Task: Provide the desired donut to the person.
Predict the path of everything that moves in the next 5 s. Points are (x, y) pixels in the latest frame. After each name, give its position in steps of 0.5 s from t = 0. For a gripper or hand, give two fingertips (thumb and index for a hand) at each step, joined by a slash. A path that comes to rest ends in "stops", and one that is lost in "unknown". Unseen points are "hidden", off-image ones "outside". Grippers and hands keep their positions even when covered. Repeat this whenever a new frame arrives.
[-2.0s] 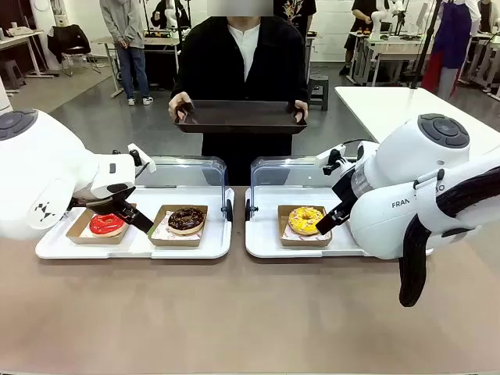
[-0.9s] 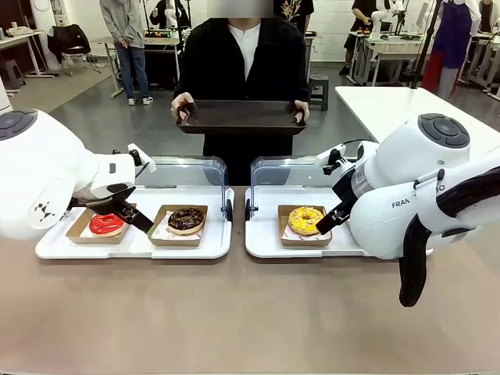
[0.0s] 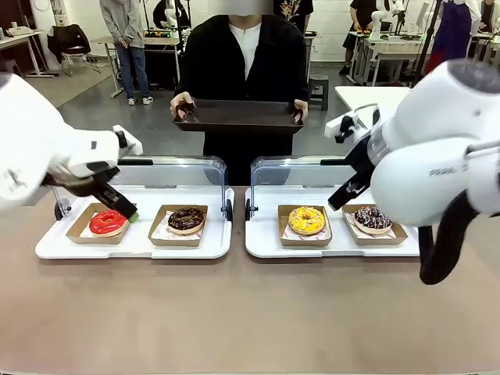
hand on the left: (191, 102)/(183, 117) (191, 102)/(184, 117) (191, 102)/(184, 118) (191, 103)/(184, 119) (191, 103)/(184, 119) (191, 102)/(183, 118) (190, 101)/(183, 117) (185, 96)/(179, 111) (187, 99)/(184, 112) (183, 91)/(177, 101) (177, 75)/(168, 82)
robot's left gripper: (134, 219)/(109, 201) (95, 170)/(69, 151) (97, 160)/(70, 140) (82, 135)/(75, 118) (49, 112)/(63, 103) (32, 107)/(48, 102) (9, 112)/(28, 107) outside/(11, 118) stops
robot's right gripper: (360, 187)/(332, 206) (379, 157)/(349, 180) (384, 149)/(353, 173) (388, 121)/(375, 133) (437, 114)/(442, 117) (466, 117)/(478, 122) (483, 107)/(498, 117) (489, 109)/outside (489, 113)/outside stops

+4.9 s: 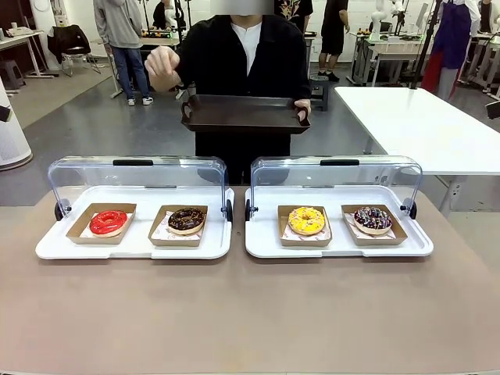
hand on the left: (173, 64)/(163, 66) (191, 119)/(185, 142) (185, 118)/(181, 140) (182, 118)/(178, 139) (185, 119)/(181, 141) (188, 121)/(184, 143) (191, 123)/(187, 146) stops
robot's left gripper: outside/(9, 117) outside/(9, 117) outside/(9, 117) outside/(9, 117) (28, 118)/(45, 110) (96, 193)/(114, 170) (117, 252)/(135, 224) (131, 254)/(144, 227) (129, 258)/(143, 231) (129, 258)/(143, 231) (143, 254)/(155, 228)

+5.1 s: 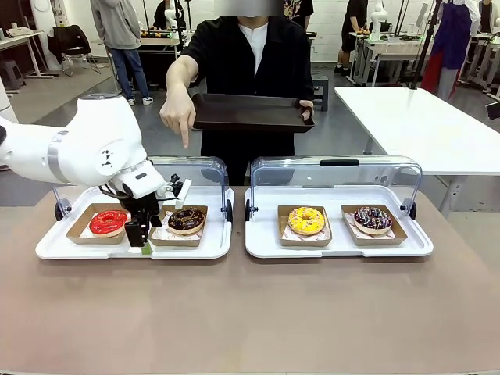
chocolate donut with yellow sprinkles in paper box: (180, 225) (180, 225) (180, 225) (180, 225) (179, 223) (178, 221) (177, 224) (166, 202) (168, 180) (170, 158) (171, 141)
black serving tray with handles: (252, 113) (251, 113) (251, 113) (250, 113) (250, 113) (251, 113) (253, 113) (253, 114) (250, 117) (248, 121) (244, 127)
hand on the left: (191, 125)/(186, 148) (190, 125)/(186, 148) (190, 126)/(185, 149) (190, 126)/(185, 149) (190, 125)/(186, 148) (191, 124)/(187, 147) (192, 123)/(187, 146) (190, 114)/(185, 128) (188, 112)/(183, 126) (187, 111)/(181, 125) (184, 112)/(176, 125)
hand on the right: (300, 102)/(305, 119) (300, 102)/(304, 118) (299, 102)/(304, 118) (299, 102)/(304, 118) (299, 102)/(304, 118) (299, 102)/(305, 118) (301, 102)/(306, 117) (301, 102)/(306, 118) (302, 104)/(307, 121) (304, 106)/(308, 125) (305, 110)/(309, 130)
robot's left gripper: (147, 253)/(157, 228) (156, 246)/(165, 222) (156, 248)/(164, 224) (161, 241)/(163, 235) (161, 239)/(162, 238) (161, 239)/(161, 239) (160, 239)/(160, 239) (142, 212)/(142, 211) (137, 162)/(138, 162) (148, 150)/(148, 149) (147, 148)/(147, 148)

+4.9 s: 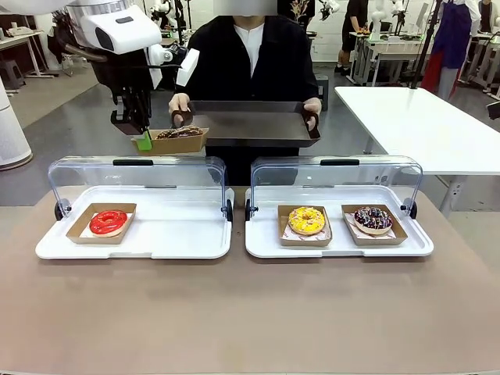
chocolate donut with yellow sprinkles in paper box: (171, 141) (171, 141) (185, 137) (203, 132) stops
black serving tray with handles: (245, 123) (238, 140) (235, 141) (234, 140) (234, 139) stops
hand on the left: (186, 109)/(179, 123) (175, 121)/(166, 132) (170, 122)/(162, 134) (166, 122)/(162, 135) (167, 120)/(162, 135) stops
hand on the right: (305, 107)/(309, 127) (305, 121)/(309, 142) (305, 121)/(310, 141) (302, 120)/(309, 139) (302, 119)/(309, 138) (302, 119)/(309, 137) (302, 118)/(309, 136) stops
robot's left gripper: (147, 148)/(147, 148) (147, 148)/(147, 148) (158, 143)/(159, 143) (182, 137)/(183, 137) (186, 135)/(186, 135) (183, 135)/(183, 135) (185, 138)/(185, 136) (184, 137)/(186, 131) (182, 137)/(187, 122) (178, 136)/(185, 119) (167, 127)/(175, 111)

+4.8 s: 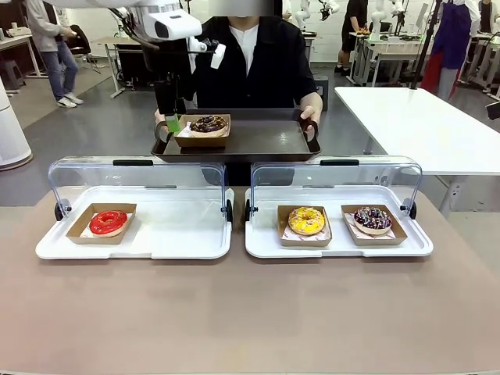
chocolate donut with yellow sprinkles in paper box: (203, 130) (199, 130) (197, 129) (198, 128) (206, 121) (210, 111) (212, 112) (214, 114) (214, 115) (211, 115) (208, 114)
black serving tray with handles: (236, 136) (233, 135) (230, 135) (232, 133) (238, 126) (241, 116) (242, 117) (242, 117) (241, 118) (238, 118) (234, 118)
hand on the left: (168, 117)/(163, 131) (167, 118)/(161, 132) (166, 117)/(160, 132) (168, 115)/(162, 129) (176, 110)/(169, 122) (182, 103)/(175, 117) (184, 105)/(178, 118) (186, 107)/(181, 119) (188, 109)/(183, 120) (186, 108)/(181, 120) (183, 107)/(179, 119)
hand on the right: (302, 116)/(309, 132) (298, 115)/(305, 133) (296, 114)/(303, 134) (297, 112)/(304, 132) (302, 106)/(308, 125) (300, 98)/(307, 114) (298, 101)/(304, 116) (297, 105)/(302, 118) (296, 110)/(300, 122) (298, 118)/(301, 137) (298, 124)/(301, 148)
robot's left gripper: (175, 131)/(182, 115) (152, 131)/(161, 114) (154, 132)/(162, 114) (154, 131)/(162, 113) (108, 99)/(123, 90) (58, 82)/(78, 78) (18, 89)/(35, 81) (11, 117)/(32, 109) (10, 121)/(31, 110) stops

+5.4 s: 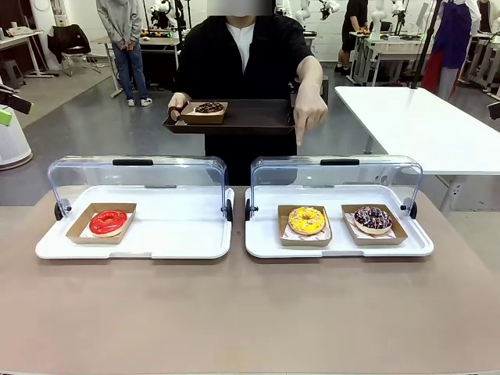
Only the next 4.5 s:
robot's right gripper: (491, 114)/outside (491, 114)/outside (451, 109)/(466, 123) (393, 139)/(403, 160) (348, 168)/(353, 196) (335, 200)/(338, 229) (336, 201)/(339, 230) (335, 202)/(338, 230) (310, 209)/(314, 234) (301, 209)/(305, 230)

